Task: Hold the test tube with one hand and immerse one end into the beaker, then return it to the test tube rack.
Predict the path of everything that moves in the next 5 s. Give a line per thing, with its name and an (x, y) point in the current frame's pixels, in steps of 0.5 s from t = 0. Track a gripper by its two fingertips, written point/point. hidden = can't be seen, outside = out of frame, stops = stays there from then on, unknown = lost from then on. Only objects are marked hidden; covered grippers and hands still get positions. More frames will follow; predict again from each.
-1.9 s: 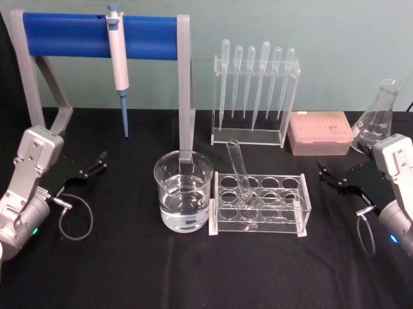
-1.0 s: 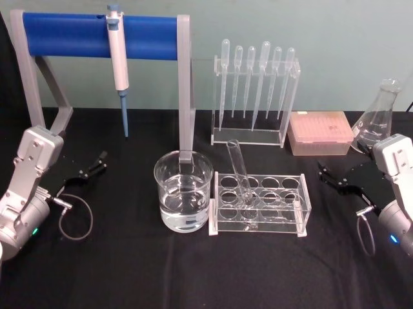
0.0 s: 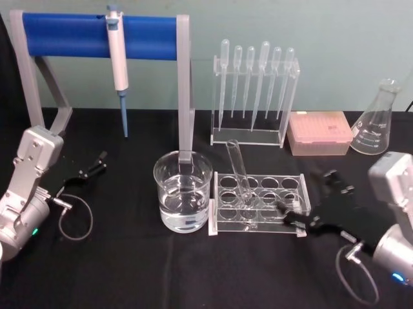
glass test tube: (243, 184) (243, 184) (243, 184) (243, 184) (243, 182) (246, 169) (251, 151) (253, 147) (256, 142) stops
robot's right gripper: (276, 208)/(308, 177) (228, 202)/(252, 167) (227, 186)/(252, 153) (229, 176)/(248, 151) (228, 170)/(236, 160) (231, 160)/(237, 152) (243, 127)/(251, 119) stops

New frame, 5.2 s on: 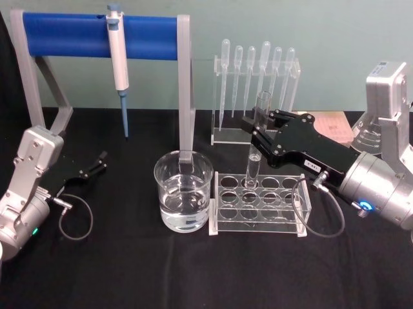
glass test tube: (257, 140) (257, 140) (257, 140) (257, 140) (257, 140) (257, 140) (255, 138) (252, 136) (213, 118) (185, 125) (181, 159)
robot's right gripper: (246, 125)/(253, 118) (246, 125)/(253, 118) (245, 125)/(253, 118) (246, 125)/(253, 118) (246, 125)/(253, 118) (246, 125)/(253, 118) (246, 125)/(253, 118) (243, 123)/(251, 116) (200, 100)/(208, 92) (170, 110)/(177, 103) (167, 149)/(173, 141)

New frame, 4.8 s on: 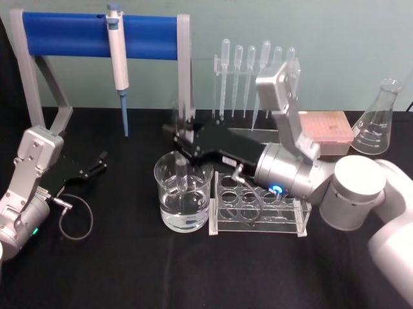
glass test tube: (181, 147) (182, 165) (184, 165) stops
robot's right gripper: (167, 134)/(173, 127) (168, 155)/(174, 148) (173, 152)/(179, 144) stops

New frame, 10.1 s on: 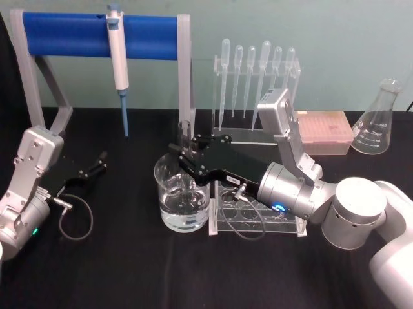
glass test tube: (186, 165) (186, 165) (186, 165) (186, 165) (186, 165) (186, 165) (189, 137) (211, 107) (239, 128) (252, 144) (255, 154)
robot's right gripper: (173, 151)/(179, 144) (173, 151)/(179, 144) (173, 151)/(179, 144) (173, 151)/(179, 144) (173, 151)/(179, 144) (173, 151)/(179, 144) (169, 124)/(176, 116) (205, 82)/(213, 72) (236, 114)/(244, 106) (242, 130)/(249, 123) (243, 142)/(251, 135)

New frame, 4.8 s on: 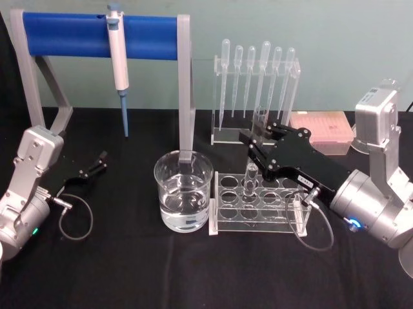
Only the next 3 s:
glass test tube: (254, 151) (255, 159) (256, 167) (251, 173) (247, 180) stops
robot's right gripper: (243, 138)/(251, 131) (244, 145)/(252, 138) (245, 153)/(252, 146) (242, 158)/(249, 152) (232, 164)/(242, 155) (236, 178)/(261, 155) (299, 180)/(337, 158)

